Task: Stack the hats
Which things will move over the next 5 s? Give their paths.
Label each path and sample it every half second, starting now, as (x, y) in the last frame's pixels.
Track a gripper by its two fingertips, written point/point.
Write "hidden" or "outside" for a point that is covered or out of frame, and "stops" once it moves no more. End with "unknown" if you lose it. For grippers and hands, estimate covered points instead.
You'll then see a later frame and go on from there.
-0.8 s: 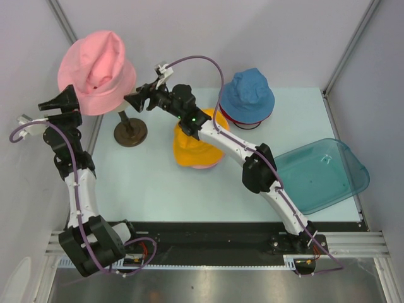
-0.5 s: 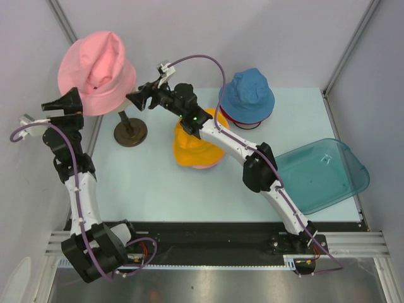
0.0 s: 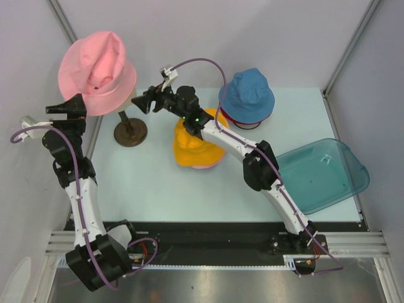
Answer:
pink bucket hat: (97, 73) (98, 72) (98, 69) (95, 64) (92, 58) (94, 61) (96, 68) (97, 69) (98, 69) (101, 71) (105, 73)
robot's left gripper: (77, 112)/(79, 95) (92, 110)/(95, 93) (101, 102)/(101, 102) (87, 92)/(87, 92) (73, 81)/(73, 81) (89, 93)/(89, 93) (102, 100)/(102, 100) (107, 101)/(107, 101) (110, 101)/(110, 101) (118, 104)/(118, 104) (121, 106)/(121, 106)
robot's right gripper: (132, 100)/(143, 94) (128, 89)/(139, 82) (128, 96)/(139, 90) (138, 114)/(149, 107) (141, 114)/(152, 105) (140, 118)/(151, 109) (141, 114)/(153, 105) (135, 74)/(146, 69) (137, 81)/(145, 80) (133, 79)/(140, 78) (136, 83)/(137, 83)

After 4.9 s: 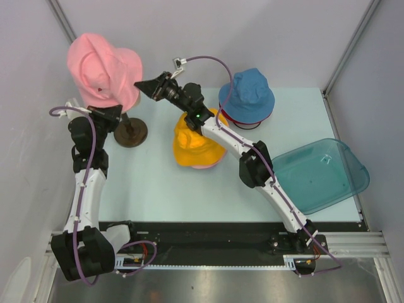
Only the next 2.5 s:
robot's left gripper: (121, 106)/(121, 106) (120, 110)/(125, 102) (113, 110)/(122, 96) (103, 103)/(112, 88) (89, 105)/(102, 88) (50, 92)/(72, 74)
robot's right gripper: (136, 84)/(137, 84) (140, 82)/(140, 82) (143, 86)/(143, 86) (144, 85)/(144, 85) (142, 87)/(153, 91) (147, 68)/(160, 68)

